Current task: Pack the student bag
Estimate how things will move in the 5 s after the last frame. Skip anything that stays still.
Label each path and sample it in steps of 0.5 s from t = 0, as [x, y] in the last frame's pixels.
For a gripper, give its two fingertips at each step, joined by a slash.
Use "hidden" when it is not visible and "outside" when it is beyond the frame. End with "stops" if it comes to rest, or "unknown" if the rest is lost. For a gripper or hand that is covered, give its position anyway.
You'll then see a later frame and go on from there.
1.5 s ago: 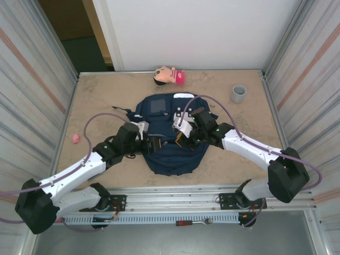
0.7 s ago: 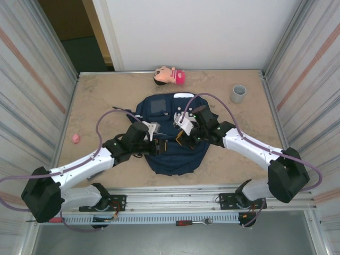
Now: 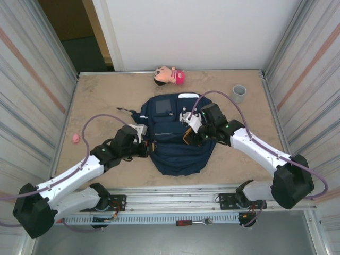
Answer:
navy blue backpack: [178, 133] [179, 135] [180, 137] [180, 139] [182, 140] [181, 141] stops
robot's left gripper: [152, 146]/[152, 146] [154, 147]/[154, 147] [150, 144]/[150, 144] [150, 139]/[150, 139] [137, 134]/[148, 133] [138, 130]/[150, 134] [129, 131]/[143, 131] [136, 135]/[149, 132] [148, 145]/[159, 141] [145, 143]/[157, 137] [113, 154]/[125, 139]
robot's right gripper: [184, 138]/[185, 135] [169, 145]/[174, 134] [170, 139]/[170, 138] [175, 137]/[175, 137] [178, 139]/[178, 139] [171, 144]/[172, 144] [165, 144]/[165, 137] [186, 134]/[195, 131] [205, 144]/[214, 146] [203, 134]/[213, 137] [202, 129]/[214, 131]

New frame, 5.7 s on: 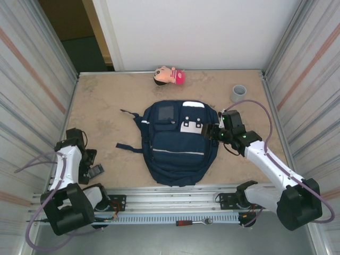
small grey calculator: [94, 172] [95, 168] [99, 157] [103, 147] [104, 146] [109, 142] [112, 142] [115, 143] [114, 143] [112, 143] [110, 143]
robot's left gripper: [85, 180]/[91, 161] [90, 178]/[96, 162] [97, 159]/[105, 145] [96, 153]/[105, 140] [94, 151]/[102, 139] [98, 144]/[106, 133] [108, 149]/[119, 140] [104, 147]/[118, 142] [107, 143]/[123, 141] [108, 142]/[118, 140] [104, 139]/[113, 134]
robot's right gripper: [204, 130]/[216, 133] [204, 131]/[216, 133] [204, 130]/[216, 132] [202, 131]/[214, 133] [202, 133]/[214, 135] [204, 135]/[216, 136] [207, 136]/[218, 138] [207, 136]/[219, 139] [208, 138]/[219, 140] [208, 138]/[220, 140] [205, 136]/[216, 138]

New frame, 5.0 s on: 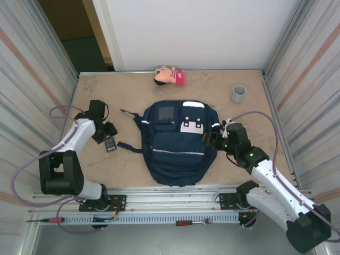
small grey calculator: [110, 143] [110, 143] [109, 142] [107, 142] [120, 140] [131, 138] [131, 137] [131, 137] [130, 137] [126, 137] [129, 134]
robot's left gripper: [104, 139]/[113, 134] [102, 148]/[115, 142] [104, 145]/[114, 142] [103, 145]/[112, 139] [118, 143]/[123, 135] [128, 137]/[130, 130] [122, 134]/[130, 125] [122, 140]/[136, 136] [123, 141]/[136, 139] [122, 141]/[132, 138] [122, 137]/[132, 135]
robot's right gripper: [206, 136]/[217, 138] [194, 138]/[205, 139] [188, 140]/[199, 138] [174, 140]/[185, 138] [142, 142]/[152, 140] [135, 138]/[144, 138] [138, 134]/[147, 134] [146, 132]/[156, 132] [147, 132]/[156, 132] [148, 132]/[157, 132] [151, 132]/[160, 133]

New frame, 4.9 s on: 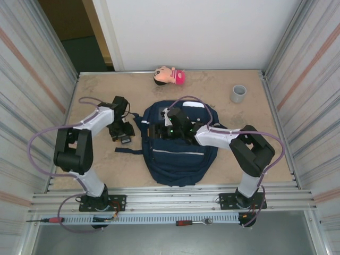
navy blue backpack: [179, 142] [179, 142] [179, 142] [179, 142] [179, 142] [179, 142] [179, 142] [179, 142] [176, 144] [168, 148] [169, 144]
small grey calculator: [124, 136] [148, 124] [176, 132] [178, 133] [180, 134] [200, 130] [215, 130] [217, 133] [216, 134] [206, 135] [188, 143]
robot's left gripper: [121, 139]/[130, 137] [142, 127]/[151, 130] [170, 131]/[176, 139] [176, 134]/[180, 142] [177, 135]/[181, 143] [173, 128]/[179, 141] [178, 148]/[178, 163] [176, 151]/[176, 157] [169, 141]/[170, 141] [163, 129]/[164, 130] [168, 127]/[168, 127]
robot's right gripper: [149, 132]/[157, 133] [174, 117]/[181, 120] [185, 129]/[191, 134] [183, 132]/[187, 136] [184, 134]/[185, 134] [203, 125]/[204, 125] [222, 130]/[223, 131] [222, 133]/[222, 134] [223, 132]/[224, 133] [213, 134]/[214, 135] [194, 149]/[195, 150]

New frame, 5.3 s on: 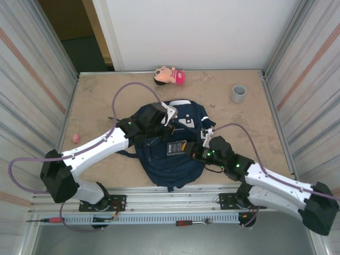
small grey calculator: [177, 148] [172, 139] [174, 137] hidden hidden hidden hidden hidden hidden hidden hidden
robot's left gripper: [170, 127]/[171, 127] [170, 125]/[170, 126] [169, 127]/[171, 128] [153, 125]/[164, 129] [128, 128]/[137, 130] [137, 134]/[142, 144] [143, 142]/[145, 153] [148, 146]/[149, 151] [149, 150]/[149, 151] stops
robot's right gripper: [182, 147]/[183, 148] [176, 134]/[179, 136] [191, 135]/[197, 139] [183, 145]/[192, 137] [173, 154]/[175, 145] [176, 142]/[176, 142] [177, 144]/[177, 144] [178, 145]/[178, 144] [178, 144]/[178, 144] [178, 148]/[182, 140] [174, 156]/[181, 159]

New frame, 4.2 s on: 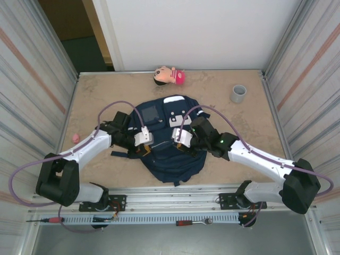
navy blue backpack: [168, 138] [168, 138] [168, 138] [169, 138] [171, 138] [173, 138] [176, 138] [177, 140] [175, 141] stops
robot's left gripper: [149, 152]/[149, 152] [148, 152]/[148, 152] [149, 151]/[149, 151] [150, 153]/[150, 153] [158, 158]/[159, 159] [155, 149]/[157, 161] [167, 146]/[167, 159] [168, 152]/[168, 152] stops
robot's right gripper: [178, 144]/[178, 144] [179, 143]/[186, 139] [169, 152]/[175, 158] [165, 147]/[166, 147] [167, 145]/[167, 146] [178, 146]/[178, 146] [181, 146]/[182, 147] [182, 146]/[183, 146] [185, 155]/[191, 154] [183, 165]/[189, 163] [182, 163]/[182, 163]

